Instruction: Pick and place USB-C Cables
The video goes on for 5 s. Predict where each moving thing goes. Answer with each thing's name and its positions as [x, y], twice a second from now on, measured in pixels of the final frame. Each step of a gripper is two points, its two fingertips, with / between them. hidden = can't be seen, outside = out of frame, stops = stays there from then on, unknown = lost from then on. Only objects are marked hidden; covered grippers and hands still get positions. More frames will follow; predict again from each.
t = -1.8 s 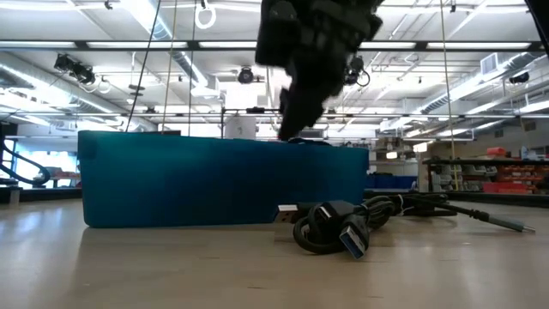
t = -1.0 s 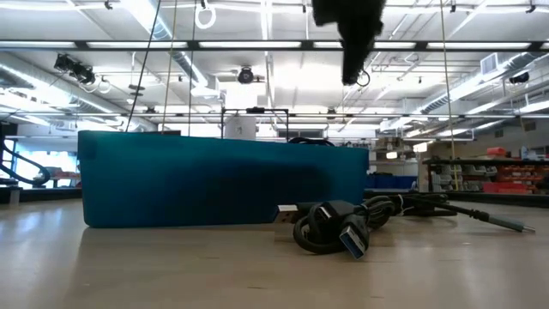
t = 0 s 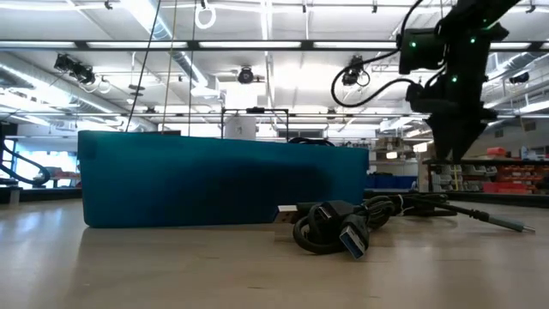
short bundled black cable: [415, 200] [415, 200] [415, 200] [415, 200] [414, 197] [402, 165] [352, 70] [299, 77] [266, 95] [245, 87] [262, 114]
robot's right gripper: [440, 160]/[455, 159] [415, 165]/[431, 167] [420, 193]/[434, 192] [423, 200]/[437, 199] [433, 204]/[435, 204] [413, 173]/[415, 174] [347, 73]/[347, 76] [303, 72]/[302, 76] [295, 105]/[293, 109] [268, 97]/[267, 99] [289, 127]/[288, 129]

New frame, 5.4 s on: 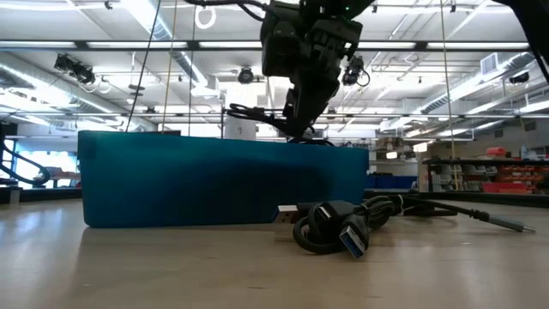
short bundled black cable: [270, 123] [274, 133] [277, 142] hidden hidden hidden hidden hidden hidden hidden hidden
robot's right gripper: [298, 129]/[297, 131] [286, 123]/[285, 126] [306, 154]/[304, 156] [292, 143]/[288, 152] [273, 101]/[274, 106] [321, 154]/[328, 155] [331, 193]/[340, 193] [315, 171]/[324, 173] [316, 172]/[329, 173] [317, 187]/[333, 190] [319, 201]/[337, 204]

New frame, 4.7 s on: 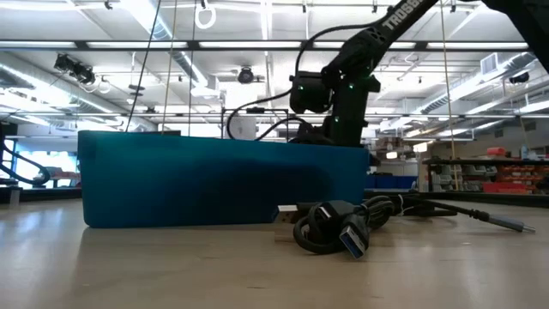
long knotted black cable: hidden hidden hidden hidden [281, 137] [286, 31] [249, 43] [220, 67] [226, 120] [221, 128] [223, 143]
robot's right gripper: [322, 199]/[340, 201] [312, 199]/[330, 203] [304, 194]/[321, 200] [317, 197]/[319, 197] [304, 145]/[304, 146] [314, 56]/[314, 57] [323, 86]/[322, 87] [271, 81]/[271, 82] [273, 140]/[273, 140] [276, 137]/[276, 138] [278, 142]/[277, 143]

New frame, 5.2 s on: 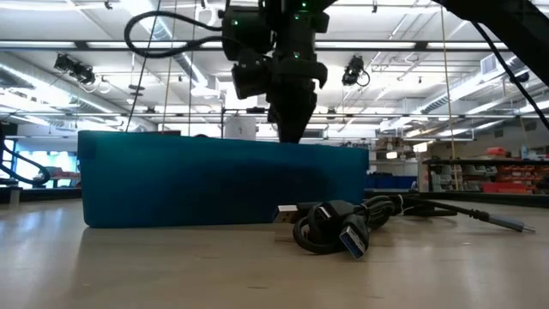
robot's right gripper: [287, 159]/[287, 159] [290, 160]/[288, 161] [279, 100]/[277, 104] [306, 60]/[303, 71] outside/[326, 1] outside outside [423, 48]/[424, 61] [448, 117]/[448, 136] [455, 186]/[445, 189] [425, 180]/[419, 192]

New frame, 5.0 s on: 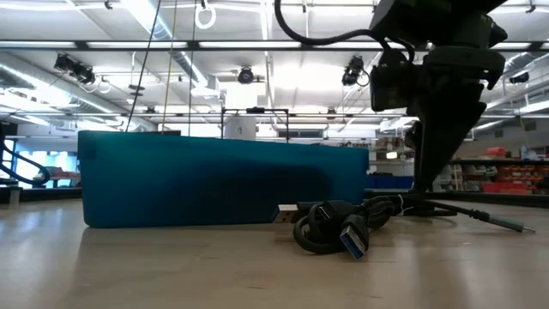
black cable with white tie: [434, 209] [434, 209] [437, 210] [442, 209] [442, 187] [387, 73] [329, 46] [279, 87] [251, 105] [243, 104] [249, 137]
robot's right gripper: [425, 180]/[419, 192] [413, 187]/[411, 194] [405, 200]/[410, 207] [407, 216]/[413, 219] [422, 212]/[422, 212] [363, 70]/[364, 72] [291, 30]/[291, 32] [261, 100]/[260, 102] [219, 108]/[219, 109] [220, 109]/[220, 110] [247, 150]/[247, 150]

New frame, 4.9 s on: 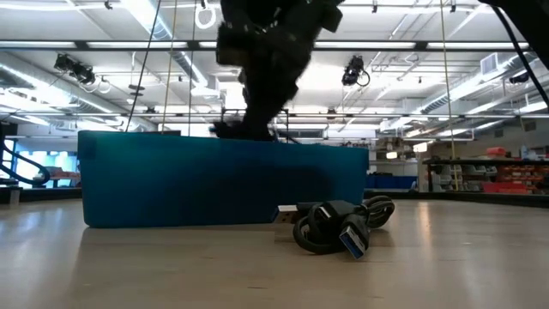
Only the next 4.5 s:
black cable with white tie: [250, 136] [246, 145] [245, 147] [245, 147] [245, 147] [245, 147] [245, 147] [247, 147] [260, 147] [262, 147]
black cable with blue USB plug: [337, 226] [337, 226] [337, 226] [337, 226] [337, 226] [337, 226] [337, 226] [332, 226] [324, 133] [274, 27]
teal plastic bin: [223, 181] [223, 181] [223, 181] [223, 181] [223, 181] [223, 181] [223, 181] [226, 181] [242, 181] [246, 181]
robot's right gripper: [240, 139]/[240, 140] [238, 145]/[237, 147] [247, 61]/[246, 74] outside/[319, 16] [360, 33]/[335, 55] [394, 158]/[359, 164] [374, 197]/[342, 196] [395, 236]/[365, 232] [388, 193]/[385, 194] [281, 4]/[280, 7]

